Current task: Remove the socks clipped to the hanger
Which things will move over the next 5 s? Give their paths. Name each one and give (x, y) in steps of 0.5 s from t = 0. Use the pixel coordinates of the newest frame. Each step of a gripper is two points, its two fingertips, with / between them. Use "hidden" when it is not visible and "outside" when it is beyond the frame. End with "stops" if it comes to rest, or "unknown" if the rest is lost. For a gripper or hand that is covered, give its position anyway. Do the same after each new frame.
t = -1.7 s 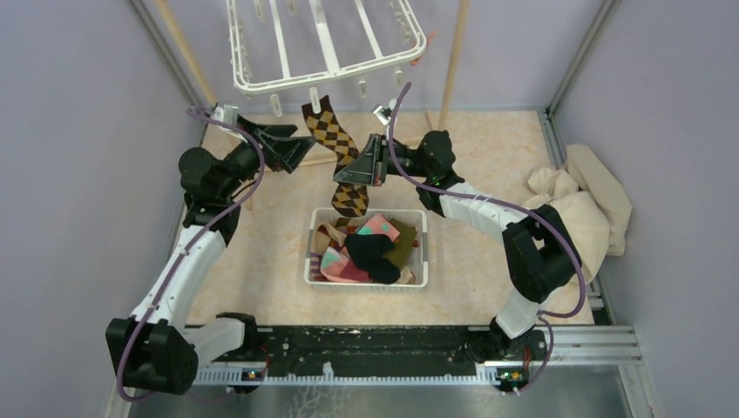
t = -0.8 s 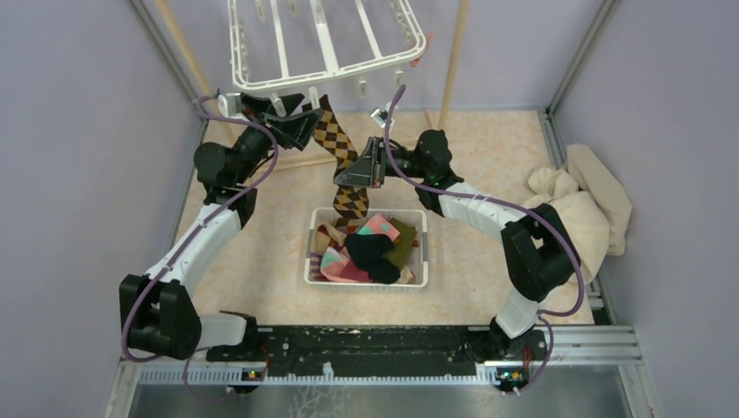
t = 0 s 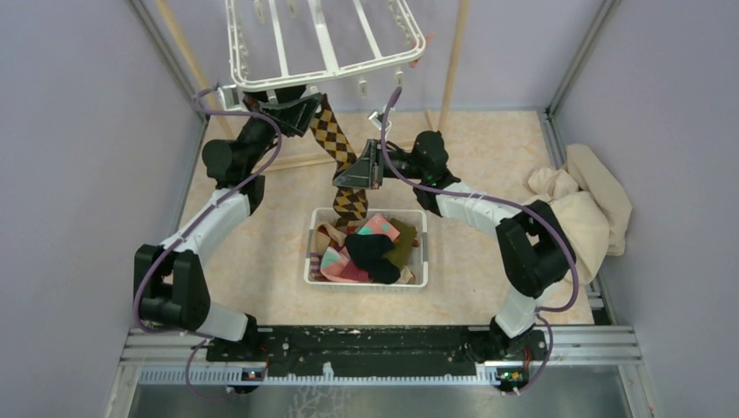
brown argyle sock: (342, 159) (342, 160) (343, 161) (344, 162) (351, 173) (358, 179) (366, 190) (380, 214) (391, 236) (391, 239) (390, 243)
robot's left gripper: (308, 81)/(321, 93) (312, 80)/(321, 88) (314, 79)/(322, 87) (314, 75)/(322, 82) (318, 82)/(320, 83) (313, 79)/(320, 82) (304, 82)/(324, 88) (292, 109)/(314, 114) (289, 142)/(312, 146) (296, 172)/(319, 175) (315, 186)/(337, 190)
robot's right gripper: (333, 181)/(333, 181) (333, 181)/(333, 181) (335, 184)/(335, 184) (335, 185)/(335, 185) (336, 180)/(336, 180) (340, 177)/(340, 177) (348, 177)/(348, 176) (361, 191)/(361, 190) (368, 234)/(368, 234) (381, 255)/(381, 255) (378, 254)/(389, 248)

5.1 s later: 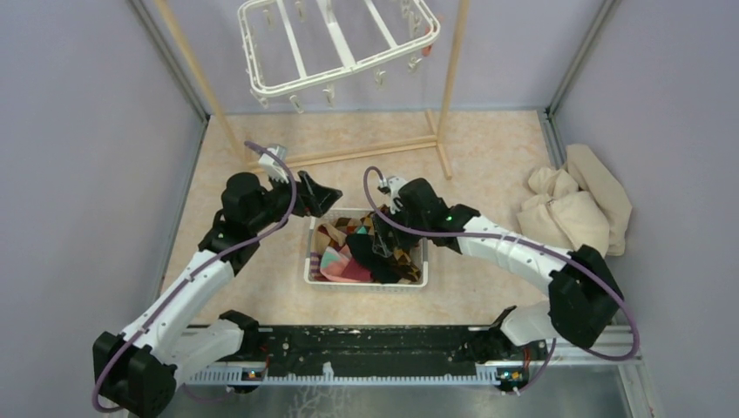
brown argyle sock: (390, 244) (388, 240) (386, 241) (382, 240) (377, 230) stops
robot's left gripper: (319, 188)/(341, 192) (317, 195)/(343, 198) (328, 210)/(350, 212) (329, 233)/(344, 234) (323, 229)/(343, 229) (319, 197)/(347, 199) (315, 217)/(343, 220) (313, 242)/(340, 243) (312, 225)/(341, 226) (300, 208)/(330, 210) (287, 181)/(320, 184)
robot's right gripper: (374, 249)/(395, 237) (386, 232)/(403, 223) (382, 228)/(387, 225) (372, 238)/(377, 236) (360, 225)/(367, 222) (368, 220)/(385, 210) (359, 253)/(373, 239) (367, 260)/(384, 250) (363, 253)/(390, 235) (375, 227)/(405, 206) (391, 198)/(425, 181)

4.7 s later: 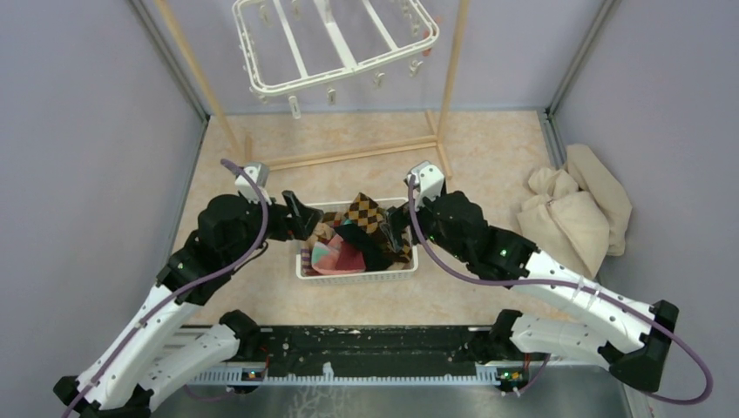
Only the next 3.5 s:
robot's left gripper: (293, 208)/(322, 211) (270, 163)/(303, 162) (252, 194)/(282, 187) (235, 204)/(266, 195) (234, 214)/(266, 209) (238, 208)/(269, 204) (245, 200)/(275, 198) (255, 196)/(284, 198)
robot's right gripper: (382, 223)/(413, 203) (436, 160)/(473, 155) (462, 183)/(497, 185) (467, 194)/(501, 198) (488, 214)/(522, 222) (486, 209)/(520, 217) (482, 205)/(516, 210) (481, 205)/(516, 209)

